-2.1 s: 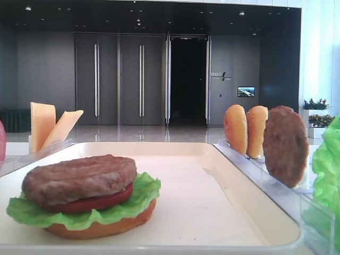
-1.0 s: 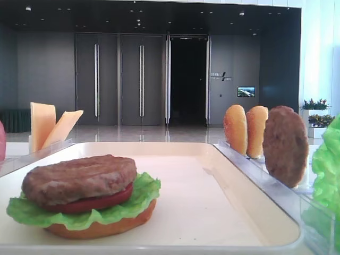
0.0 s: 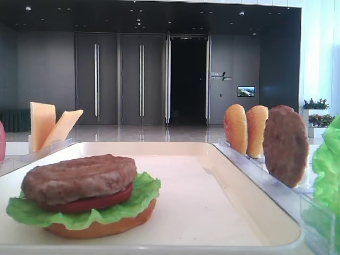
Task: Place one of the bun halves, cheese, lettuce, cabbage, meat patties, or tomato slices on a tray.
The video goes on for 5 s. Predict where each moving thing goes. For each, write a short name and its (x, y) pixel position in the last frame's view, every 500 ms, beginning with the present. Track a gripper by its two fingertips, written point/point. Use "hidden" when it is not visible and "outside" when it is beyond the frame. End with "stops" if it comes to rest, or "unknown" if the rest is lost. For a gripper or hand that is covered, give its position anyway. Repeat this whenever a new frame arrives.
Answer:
yellow cheese slice: (59, 132) (59, 132) (59, 132) (59, 132) (59, 132) (59, 132) (59, 132) (59, 132) (59, 132) (59, 132) (62, 125)
robot's left gripper: outside outside outside (10, 58)/(28, 57) (75, 77)/(93, 76) (68, 79)/(86, 79) (64, 100)/(81, 102) (62, 120)/(79, 122) (57, 124)/(74, 127) (61, 126)/(71, 128) (65, 127)/(67, 127)

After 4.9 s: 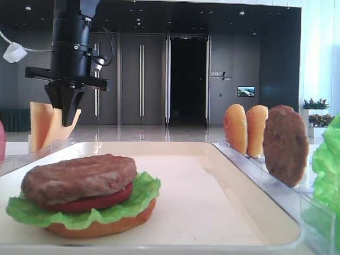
yellow cheese slice: (60, 132) (67, 103) (70, 61) (70, 26) (56, 11) (0, 4) hidden hidden (5, 21) (32, 15) (70, 6)
robot's left gripper: (64, 127)/(66, 127) (68, 101)/(70, 102) (68, 41)/(70, 41) (69, 21)/(71, 21) (53, 2)/(55, 2) outside outside outside outside outside outside

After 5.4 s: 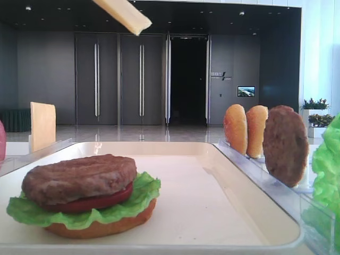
yellow cheese slice: (98, 0) (69, 17) (47, 31) (38, 51) (48, 91) (47, 96) (46, 102) (45, 106) (47, 104) (48, 103) (52, 96)
robot's left gripper: outside (54, 9)/(56, 5) (40, 30)/(42, 26) (28, 38)/(29, 33) (38, 82)/(39, 78) (42, 86)/(44, 82) (42, 87)/(43, 83) (38, 102)/(40, 98) (38, 106)/(39, 102) (41, 99)/(42, 95) (44, 85)/(45, 81)

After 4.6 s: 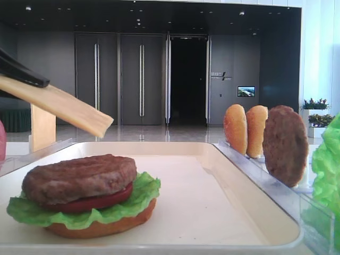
yellow cheese slice: (48, 101) (53, 95) (70, 90) (67, 103) (61, 123) (60, 124) (64, 115) (66, 116) (74, 124) (74, 130) (72, 136)
robot's left gripper: (42, 94)/(43, 91) (44, 85)/(45, 81) (59, 80)/(60, 75) (62, 89)/(64, 85) (56, 110)/(58, 107) (55, 114)/(57, 110) (59, 104)/(60, 100) (59, 103)/(61, 99) (70, 115)/(71, 111) (70, 117)/(72, 113) (67, 125)/(70, 119)

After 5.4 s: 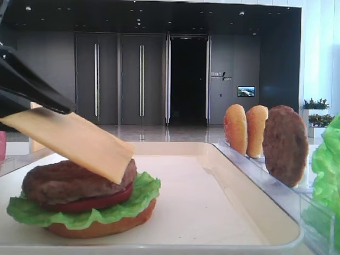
yellow cheese slice: (70, 141) (67, 151) (65, 153) (66, 151) (67, 154) (66, 156) (66, 163) stops
robot's left gripper: (65, 131)/(72, 113) (59, 147)/(79, 97) (57, 150)/(79, 98) (53, 158)/(77, 108) (61, 148)/(84, 101) (41, 152)/(71, 108) (31, 141)/(61, 105) (18, 111)/(48, 80) outside outside outside

